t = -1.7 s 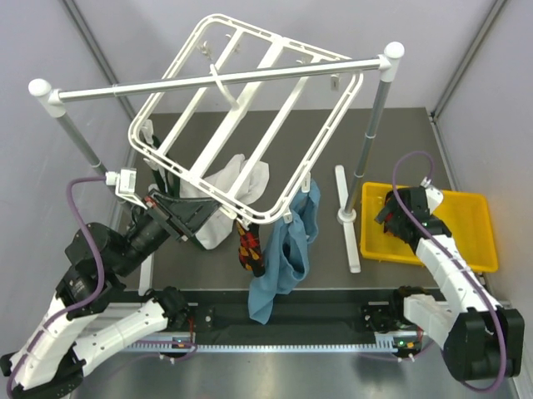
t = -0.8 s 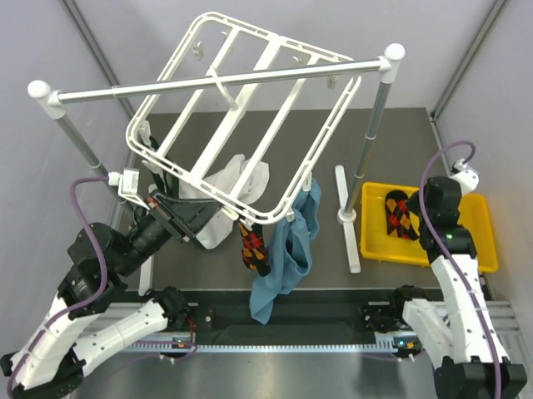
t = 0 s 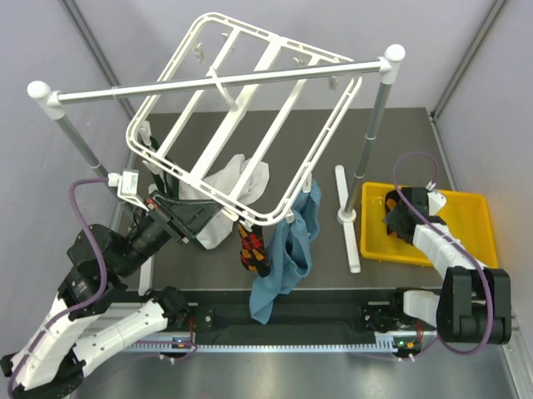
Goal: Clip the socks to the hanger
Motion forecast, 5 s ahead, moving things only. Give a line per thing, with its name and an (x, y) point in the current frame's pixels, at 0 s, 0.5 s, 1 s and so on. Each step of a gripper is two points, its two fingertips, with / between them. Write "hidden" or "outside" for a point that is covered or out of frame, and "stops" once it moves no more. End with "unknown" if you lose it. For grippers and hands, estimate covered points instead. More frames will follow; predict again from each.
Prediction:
black, red and orange argyle sock: (400, 214) (406, 197) (408, 199) (409, 228) (410, 232) (404, 233) (400, 224) (400, 224) (399, 222) (397, 217) (389, 211)
robot's right gripper: (391, 223)/(406, 235) (407, 206)/(408, 206) (416, 194)/(417, 195) (429, 221)/(437, 231) (404, 220)/(419, 233) (390, 233)/(402, 244) (395, 230)/(395, 230) (393, 209)/(404, 216) (385, 223)/(401, 232) (390, 220)/(392, 221) (386, 213)/(386, 213)

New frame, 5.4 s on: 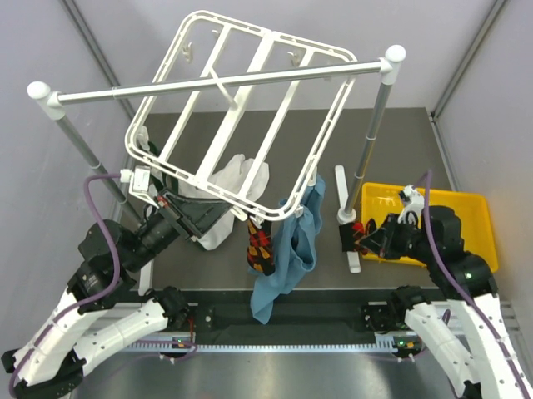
black, red and orange argyle sock: (360, 239) (339, 282) (345, 276) (306, 289) (273, 283) (265, 253) (259, 252) (257, 251) (257, 247) (261, 247) (263, 244)
robot's left gripper: (228, 201)/(230, 201) (234, 198)/(236, 199) (237, 197)/(239, 198) (239, 196)/(241, 196) (238, 196)/(239, 196) (237, 200)/(239, 200) (234, 201)/(235, 201) (230, 201)/(231, 202) stops
robot's right gripper: (361, 241)/(361, 241) (357, 262)/(358, 262) (349, 262)/(349, 262) (322, 265)/(322, 265) (286, 272)/(286, 272) (268, 241)/(269, 241) (266, 240)/(266, 240) (264, 243)/(264, 242) (265, 240)/(265, 240) (270, 235)/(271, 235) (269, 232)/(269, 231)

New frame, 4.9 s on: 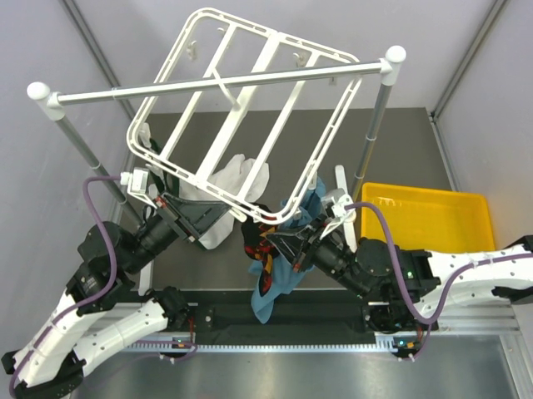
black, red and orange argyle sock: (262, 244) (265, 244) (257, 244) (248, 261) (267, 239) (264, 241) (263, 245) (265, 247) (267, 244) (268, 239) (267, 236)
robot's left gripper: (227, 203)/(228, 203) (226, 203)/(227, 204) (226, 204)/(227, 204) (239, 197)/(241, 197) (247, 198)/(248, 198) (246, 199)/(247, 198) (246, 198)/(248, 198) (246, 199)/(248, 198) (247, 202)/(248, 201) stops
robot's right gripper: (269, 232)/(269, 232) (274, 228)/(274, 228) (264, 230)/(264, 230) (253, 253)/(253, 253) (270, 225)/(270, 225) (268, 240)/(268, 239) (276, 237)/(277, 237) (274, 242)/(274, 242) (275, 240)/(275, 240) (279, 229)/(279, 228) (277, 229)/(277, 228)

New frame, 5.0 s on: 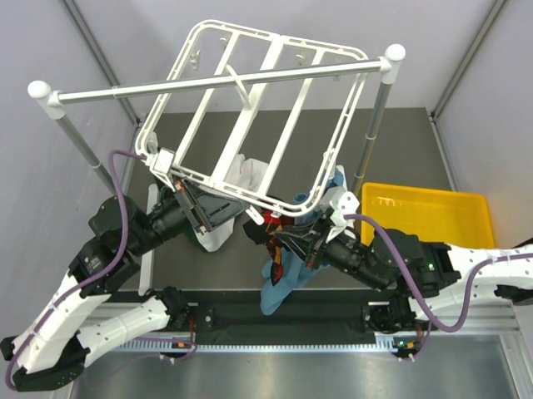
black, red and orange argyle sock: (267, 236) (271, 234) (267, 235) (261, 236) (242, 228) (226, 220) (230, 220) (234, 220) (240, 225) (240, 233) (229, 224)
white plastic clip hanger: (251, 115) (251, 115) (251, 115) (251, 115) (252, 111) (253, 107) (253, 107) (252, 105) (251, 102) (255, 108) (256, 109)
robot's left gripper: (246, 203)/(247, 203) (246, 203)/(247, 203) (244, 204)/(245, 203) (240, 205)/(243, 204) (232, 209)/(238, 208) (204, 229)/(212, 229) (199, 243)/(209, 241) (219, 249)/(230, 246) (234, 258)/(247, 253) stops
robot's right gripper: (277, 229)/(277, 228) (281, 223)/(282, 223) (272, 224)/(273, 224) (270, 223)/(270, 222) (263, 228)/(269, 221) (267, 270)/(285, 238) (301, 273)/(325, 254) (327, 246)/(355, 249) (316, 254)/(343, 256) (330, 245)/(353, 249) (347, 227)/(370, 235)

